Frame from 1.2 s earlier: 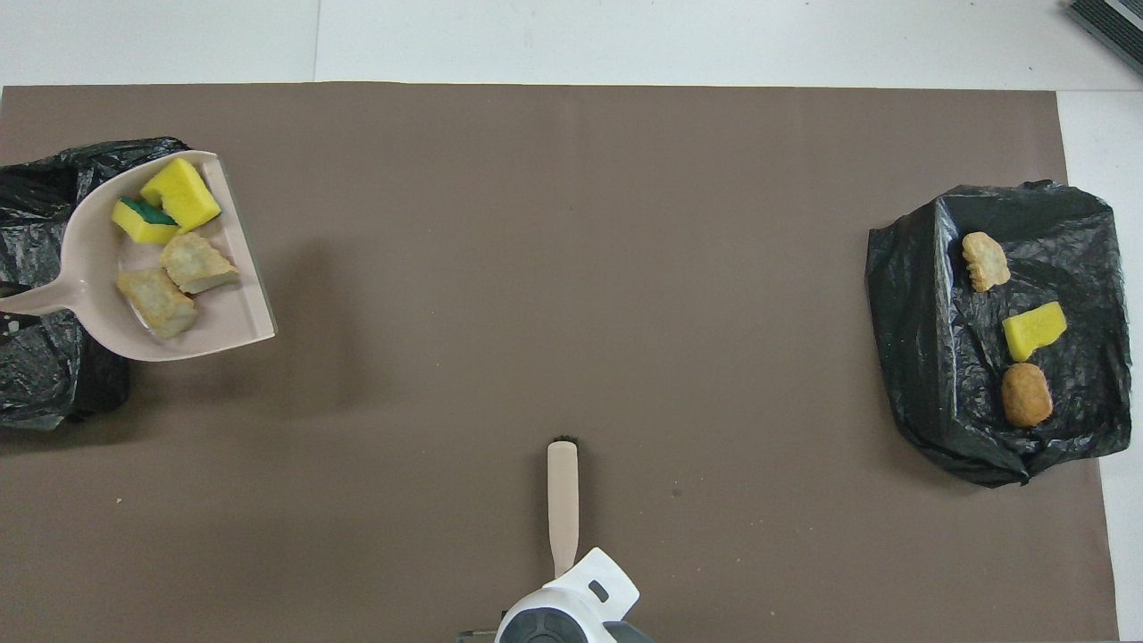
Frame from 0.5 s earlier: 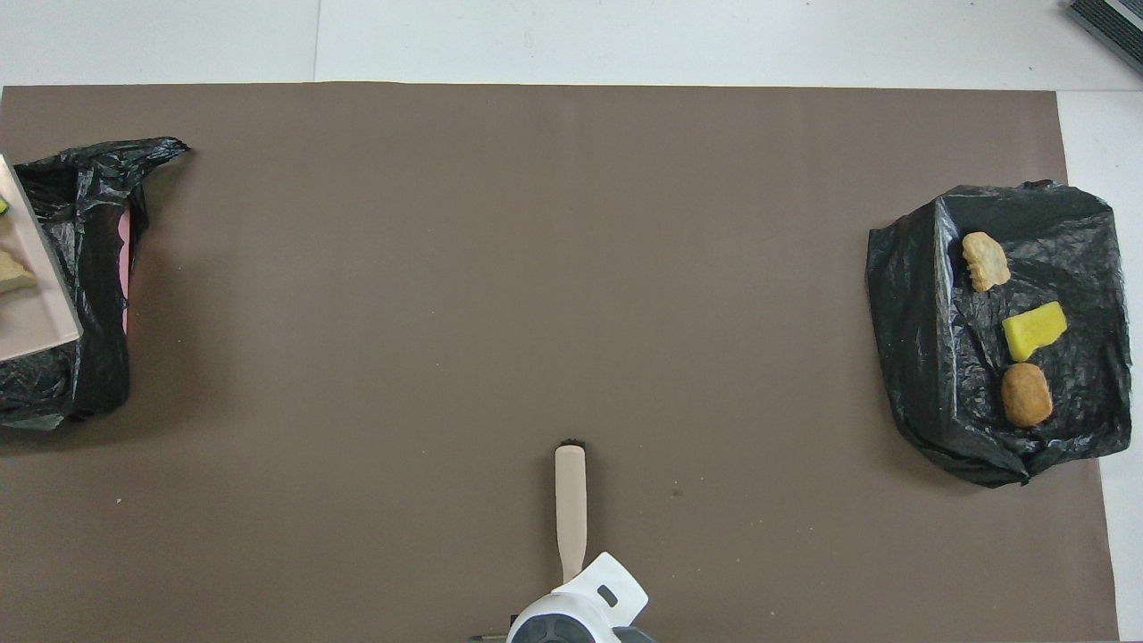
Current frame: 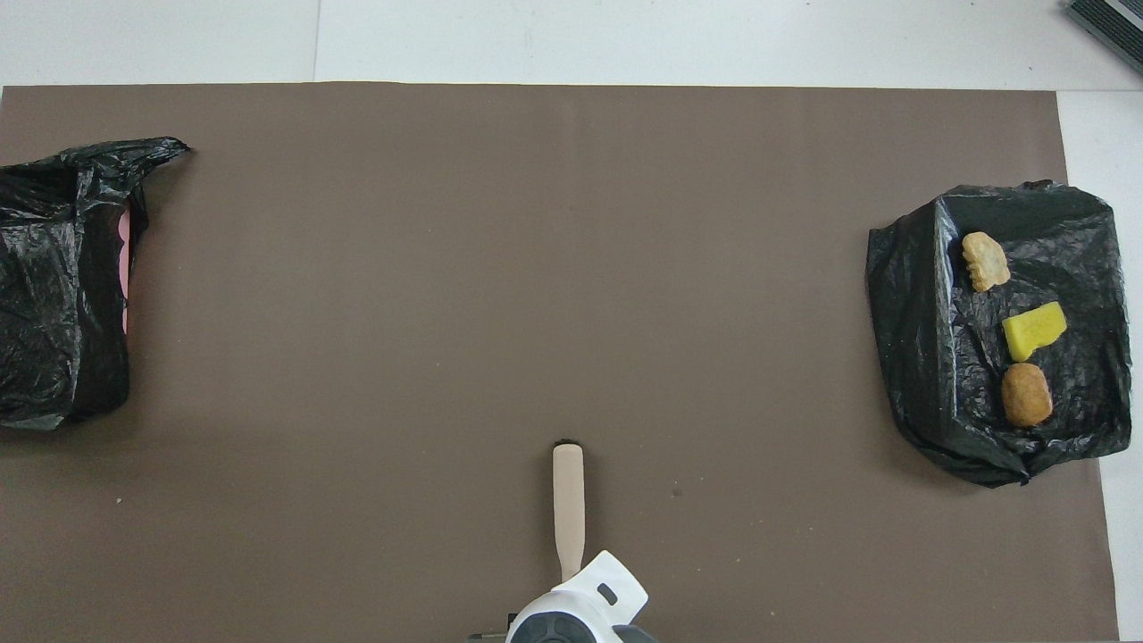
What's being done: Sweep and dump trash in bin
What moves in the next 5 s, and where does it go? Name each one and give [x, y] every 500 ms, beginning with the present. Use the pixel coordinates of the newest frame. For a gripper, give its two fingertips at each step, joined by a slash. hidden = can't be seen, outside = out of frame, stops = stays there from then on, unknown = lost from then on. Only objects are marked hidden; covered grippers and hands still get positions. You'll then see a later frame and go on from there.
pale pink dustpan: hidden hidden hidden hidden hidden [14, 248] [229, 233] [370, 226] [473, 241] [527, 249] [554, 253]
yellow sponge piece: hidden hidden hidden hidden [0, 236] hidden hidden hidden [50, 241] stops
pale dumpling-like food piece: hidden [2, 334] [2, 383] stops
robot's left gripper: outside outside outside outside outside outside [130, 302]/[113, 280] [316, 312]/[293, 302] [464, 317]/[441, 314] [527, 320]/[504, 319] [559, 320]/[537, 319]
robot's right gripper: [586, 618]/[560, 618] [598, 541]/[526, 537] [698, 422]/[622, 418] [821, 349]/[734, 348] [904, 328]/[804, 320] [1036, 341]/[928, 317] outside/[1096, 339] outside/[1066, 356] outside/[1060, 357] outside/[1062, 348] outside/[1065, 348]

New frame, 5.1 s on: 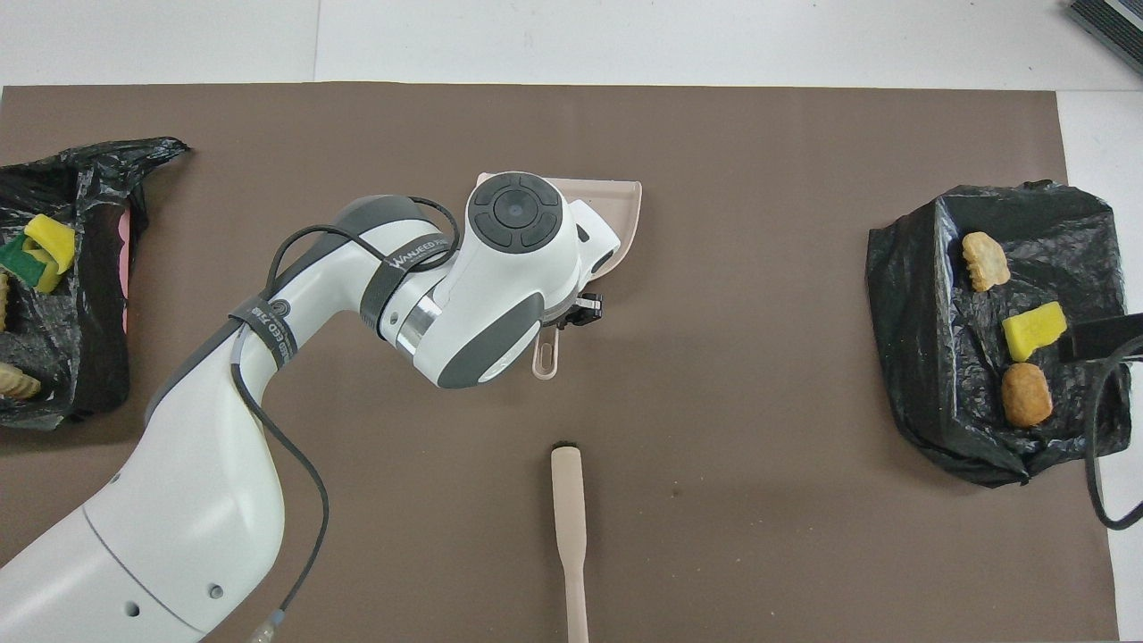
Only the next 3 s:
robot's left gripper: [559, 320]/[538, 318] [558, 327]/[525, 325] [532, 297]/[461, 294] [416, 266]/[334, 258] [198, 283]/[96, 264] [128, 321]/[20, 300] [115, 322]/[8, 305]

